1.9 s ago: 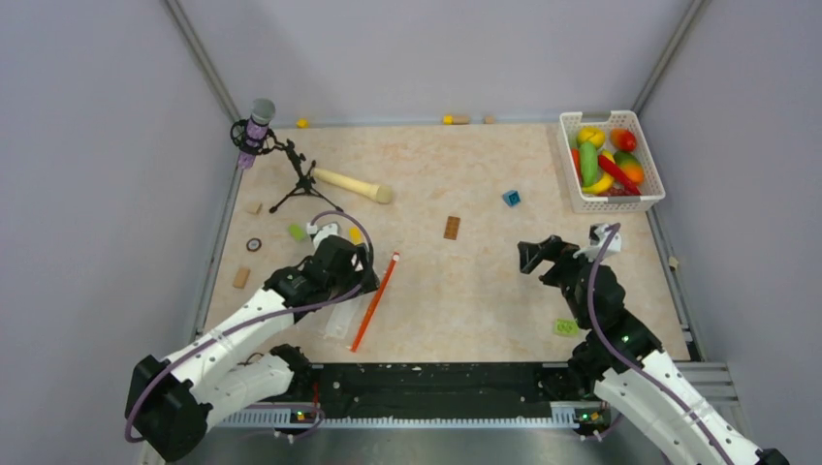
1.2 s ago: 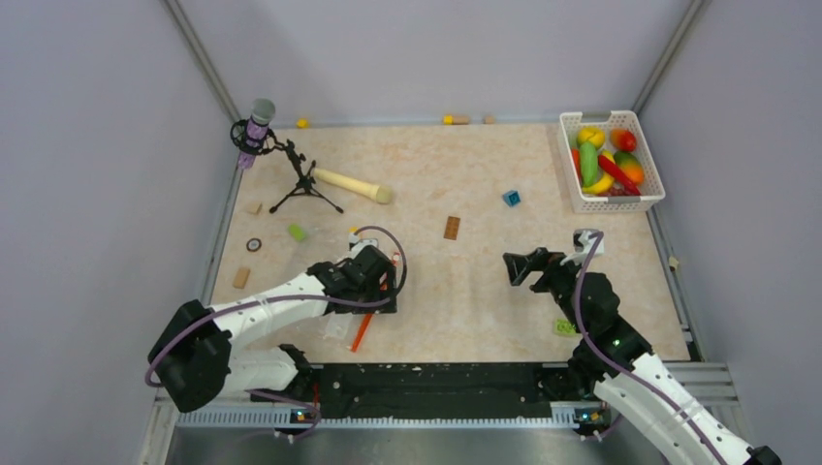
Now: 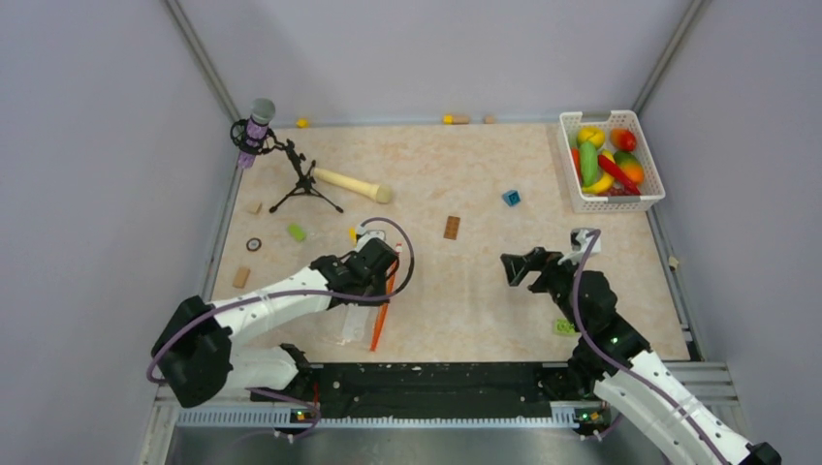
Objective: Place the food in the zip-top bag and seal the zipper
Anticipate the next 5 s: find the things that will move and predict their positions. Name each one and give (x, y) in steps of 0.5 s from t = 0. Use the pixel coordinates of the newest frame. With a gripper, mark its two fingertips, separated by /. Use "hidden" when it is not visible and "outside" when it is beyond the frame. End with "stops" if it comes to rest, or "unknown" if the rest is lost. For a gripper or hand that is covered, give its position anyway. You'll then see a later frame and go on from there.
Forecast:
clear zip-top bag with orange zipper: (365, 293) (389, 284) (393, 284) (398, 284) (403, 275) (419, 267) (425, 261) (419, 257) (405, 250) (382, 251) (382, 258)
robot's left gripper: (381, 299)/(381, 299) (410, 282)/(410, 282) (417, 285)/(417, 285) (419, 282)/(419, 282) (364, 267)/(364, 267) (365, 265)/(368, 264) (396, 263)/(425, 264) (385, 262)/(385, 262) (367, 260)/(367, 260) (360, 254)/(360, 254) (359, 254)/(359, 254)
robot's right gripper: (503, 255)/(534, 256) (461, 280)/(484, 275) (429, 270)/(456, 265) (419, 267)/(431, 266) (440, 268)/(441, 268) (449, 258)/(450, 258) (431, 247)/(431, 247) (460, 238)/(461, 237) (445, 247)/(463, 237) (423, 272)/(438, 239) (463, 196)/(501, 179)

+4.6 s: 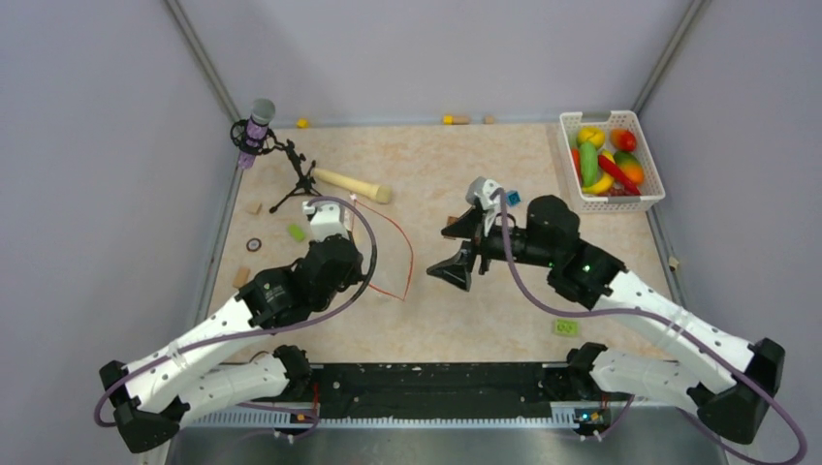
clear zip-top bag with orange zipper: (376, 252) (384, 260) (391, 269) (396, 275) (397, 277) (397, 279) (396, 279) (396, 279) (398, 280) stops
white plastic basket: (610, 161) (610, 161) (610, 161) (609, 163) (578, 195) (538, 223) (521, 233) stops
green toy cucumber: (588, 163) hidden hidden hidden (556, 197) (518, 221) (499, 237) (493, 241) stops
round yellow toy fruit: (591, 137) hidden hidden (592, 139) (569, 168) (537, 191) hidden (510, 206) hidden hidden hidden
green and orange toy mango: (629, 168) (629, 168) (629, 168) (628, 170) (601, 202) (563, 232) (546, 246) (541, 250) stops
red and orange toy fruit: (623, 140) (623, 140) (623, 140) (622, 141) (597, 174) (561, 201) (544, 211) stops
orange toy carrot: (577, 159) hidden hidden hidden hidden (505, 217) (486, 230) stops
red toy chili pepper: (618, 173) hidden hidden (615, 172) (578, 203) (541, 226) hidden (515, 255) stops
yellow toy banana: (602, 177) (602, 177) (602, 177) hidden (574, 209) (536, 236) (516, 248) (510, 252) stops
red toy grapes: (618, 191) hidden hidden hidden hidden hidden (514, 276) stops
small blue block: (511, 198) (511, 198) (511, 198) (511, 198) (511, 198) hidden (471, 199) stops
robot's left gripper: (359, 255)/(359, 255) (359, 254)/(359, 254) (382, 262)/(382, 262) (391, 270)/(391, 270) (393, 273)/(393, 273) (392, 274)/(392, 274) (391, 273)/(391, 273) (395, 275)/(395, 275) (398, 277)/(398, 277) (401, 278)/(401, 278) (404, 280)/(404, 280)
robot's right gripper: (427, 268)/(441, 231) (491, 174)/(533, 168) (552, 157)/(587, 163) (544, 189)/(575, 195) (523, 222)/(537, 223) (466, 265)/(481, 262) (456, 248)/(494, 244) (494, 218)/(530, 226) (490, 221)/(514, 227) (491, 216)/(503, 219) (504, 206)/(516, 208)

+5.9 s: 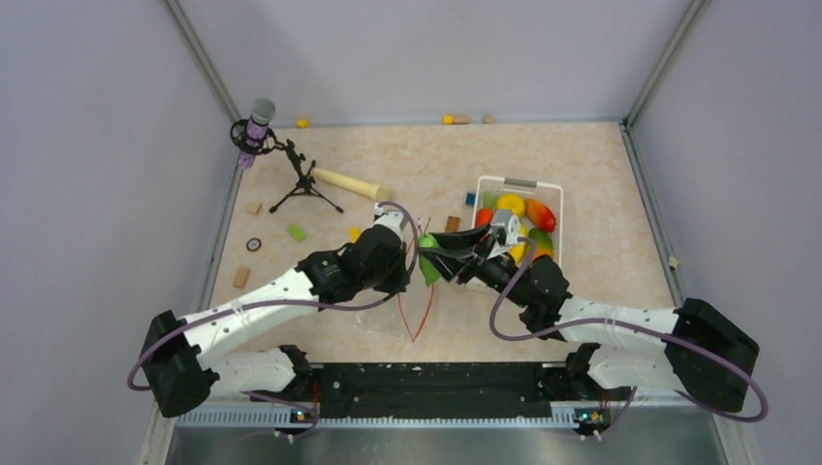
green toy cucumber: (429, 259) (425, 258) (425, 261) (424, 263) (424, 283) (407, 301) (402, 308) stops
robot's right gripper: (420, 246)/(427, 235) (416, 245)/(423, 235) (414, 252)/(421, 242) (409, 244)/(419, 238) (403, 259)/(415, 253) (396, 262)/(423, 246) (419, 247)/(456, 230) (484, 218)/(523, 224) (488, 209)/(524, 214) (493, 205)/(527, 207) (498, 202)/(528, 204)

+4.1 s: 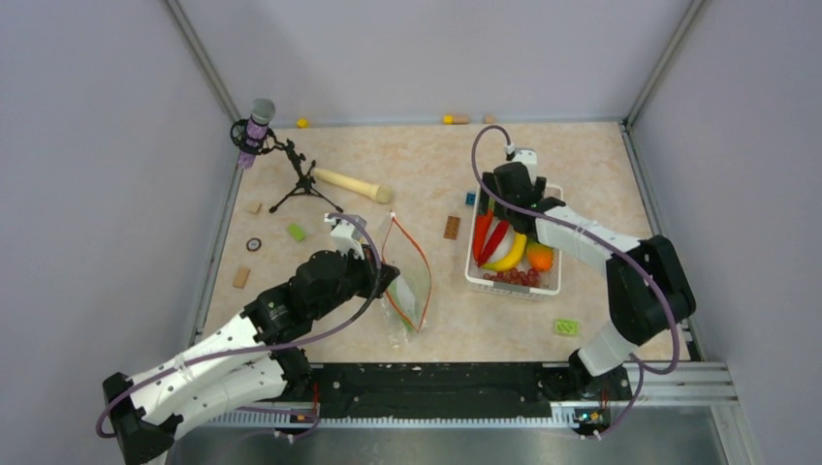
green toy cucumber: (403, 310) (403, 310) (403, 311) (403, 311) (403, 311) (403, 311) (401, 313) (398, 316) (395, 317) stops
round yellow toy fruit: hidden hidden hidden hidden (507, 208) (448, 233) (432, 248) (417, 264) (417, 270) (396, 302) (393, 306)
robot's right gripper: (487, 204)/(523, 207) (495, 204)/(527, 206) (498, 204)/(526, 206) (499, 203)/(524, 205) (501, 198)/(526, 200) (437, 245)/(449, 231) (414, 292)/(415, 269) (410, 275)/(420, 255) (415, 265)/(435, 247) (410, 270)/(435, 247) (438, 240)/(473, 228)

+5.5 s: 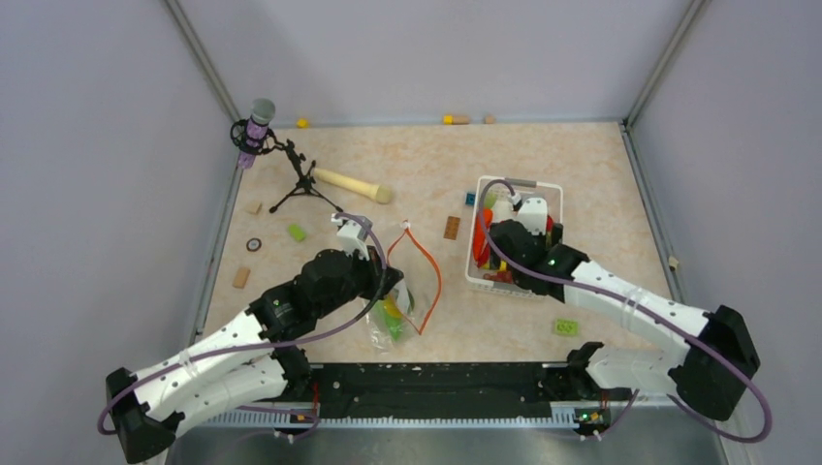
green and orange toy mango: hidden hidden hidden hidden hidden (515, 217) (485, 235) (455, 259) (429, 275) (418, 262) (407, 263)
robot's right gripper: (503, 251)/(544, 252) (516, 254)/(550, 253) (523, 258)/(550, 256) (527, 259)/(548, 257) (527, 247)/(544, 248) (514, 238)/(531, 238) (470, 248)/(482, 241) (447, 280)/(451, 271) (446, 289)/(452, 283) (427, 273)/(437, 269) (408, 268)/(434, 259)

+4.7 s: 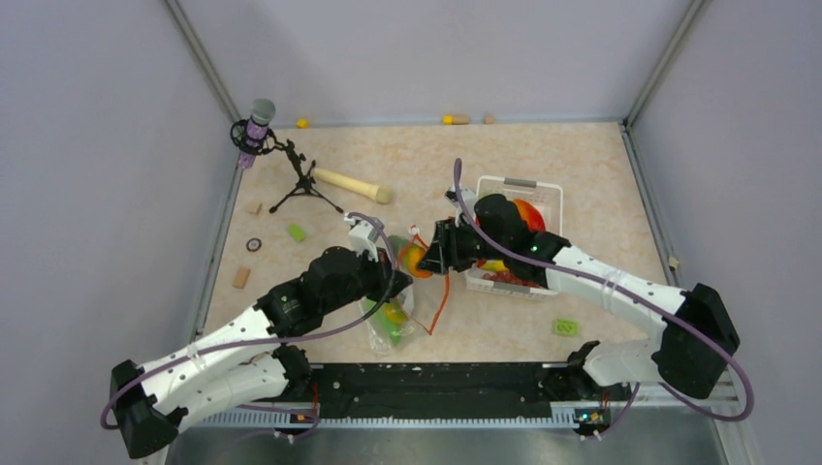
green and orange toy mango: (410, 257) (404, 268) (398, 279) stops
red and orange toy fruit: (530, 216) (530, 216) (530, 216) (530, 216) (530, 216) (531, 216) (531, 214) (528, 203) (525, 191) (505, 211) (467, 244)
robot's right gripper: (417, 266)/(430, 262) (410, 267)/(435, 256) (465, 239)/(502, 233) (495, 232)/(534, 227) (506, 206)/(539, 188) (514, 208)/(539, 197) (514, 219)/(532, 212) (511, 216)/(526, 209) (510, 190)/(526, 182) (508, 184)/(524, 179) (458, 241)/(470, 235)

